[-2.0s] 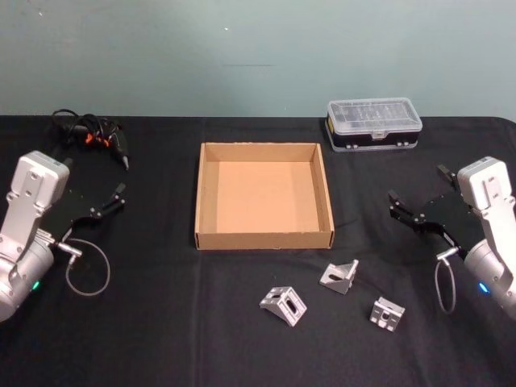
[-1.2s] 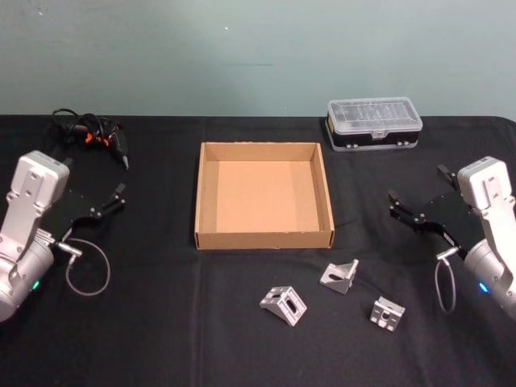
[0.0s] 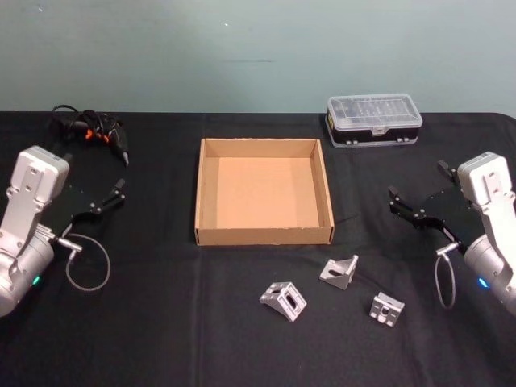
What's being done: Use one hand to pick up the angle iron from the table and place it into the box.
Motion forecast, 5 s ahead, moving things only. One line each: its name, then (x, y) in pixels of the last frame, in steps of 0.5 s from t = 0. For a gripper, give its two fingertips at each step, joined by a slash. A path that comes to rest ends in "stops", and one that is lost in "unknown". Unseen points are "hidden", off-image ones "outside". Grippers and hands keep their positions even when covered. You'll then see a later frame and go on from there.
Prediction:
silver angle bracket: (387, 312) (387, 312) (387, 312) (387, 312) (387, 312) (387, 312) (387, 312) (387, 312) (387, 312) (387, 307) (384, 283)
robot's right gripper: (394, 192)/(440, 168) (394, 192)/(440, 168) (394, 192)/(440, 168) (394, 192)/(440, 168) (391, 200)/(437, 173) (394, 263)/(431, 228) (393, 320)/(422, 277) (378, 339)/(403, 293) (373, 338)/(399, 292) (377, 330)/(394, 300) (385, 319)/(390, 310)

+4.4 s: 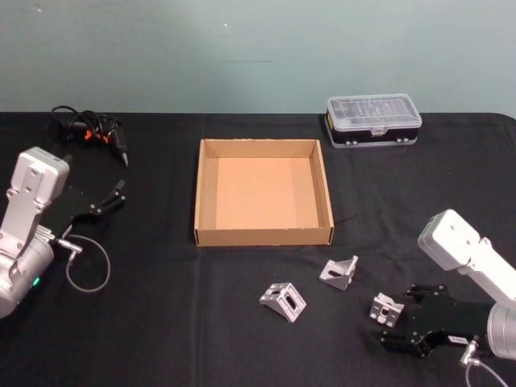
silver angle bracket: (387, 312) (385, 288) (382, 263) (372, 229) (328, 170) (292, 168) (283, 170) (284, 183) (287, 186) stops
robot's right gripper: (376, 332)/(395, 298) (384, 321)/(390, 309) (388, 312)/(390, 308) (376, 229)/(379, 225) (330, 170)/(332, 166) (290, 169)/(292, 166) (281, 170)/(283, 167) (281, 170)/(284, 166) (274, 178)/(288, 159) (284, 179)/(311, 144) (321, 224)/(351, 186)

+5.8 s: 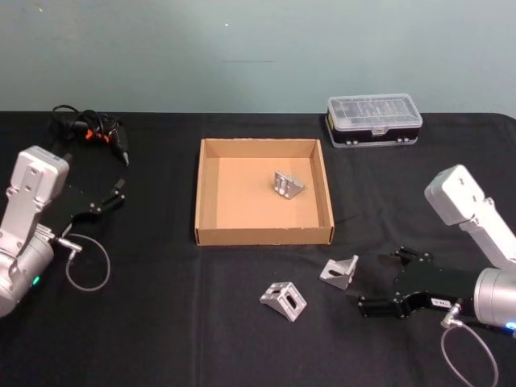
silver angle bracket: (339, 275) (339, 275) (339, 275) (339, 275) (339, 276) (324, 249) (301, 211) (279, 209) (258, 208) (255, 211) (256, 213)
robot's right gripper: (353, 299)/(382, 259) (345, 292)/(372, 252) (333, 288)/(360, 251) (333, 286)/(358, 252) (339, 278)/(353, 260) (336, 256)/(349, 239) (297, 203)/(310, 187) (260, 182)/(273, 167) (253, 207)/(265, 192) (253, 211)/(264, 195) (247, 218)/(269, 189)

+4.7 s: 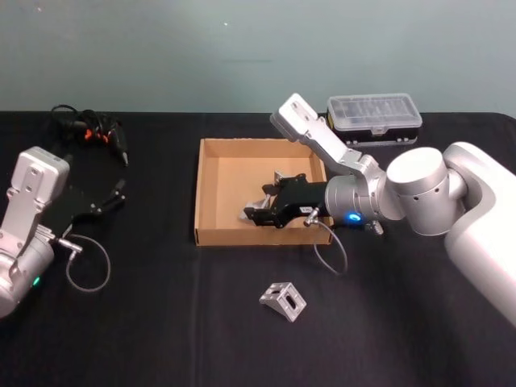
robot's right gripper: (250, 213)/(266, 193) (246, 219)/(272, 185) (261, 218)/(288, 182) (289, 274)/(316, 235) (290, 323)/(314, 279) (281, 320)/(306, 279) (272, 313)/(297, 273) (266, 309)/(291, 270) (262, 311)/(287, 272) (262, 311)/(287, 272) (265, 306)/(284, 277)

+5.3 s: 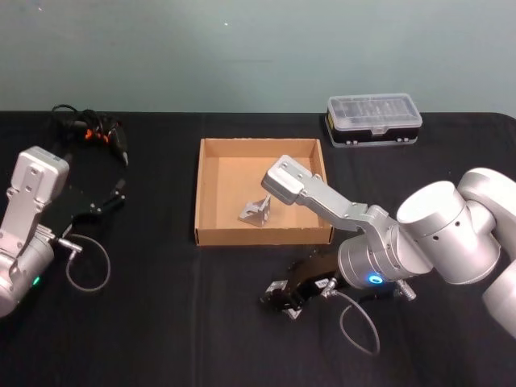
silver angle bracket: (285, 299) (283, 291) (281, 246) (287, 196) (281, 183) (271, 178) (261, 174) (253, 179) (249, 191) stops
robot's right gripper: (269, 300)/(280, 282) (268, 298)/(279, 280) (266, 243)/(279, 225) (276, 193)/(290, 177) (267, 178)/(280, 163) (253, 172)/(266, 156) (242, 169)/(254, 154) (241, 170)/(254, 155) (236, 177)/(260, 148) (234, 177)/(261, 145) (252, 183)/(282, 148)

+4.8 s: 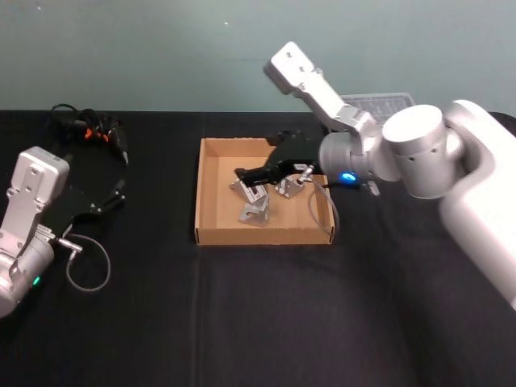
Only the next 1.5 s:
robot's right gripper: (242, 176)/(270, 142) (277, 189)/(310, 154) (307, 199)/(346, 166) (311, 200)/(351, 167)

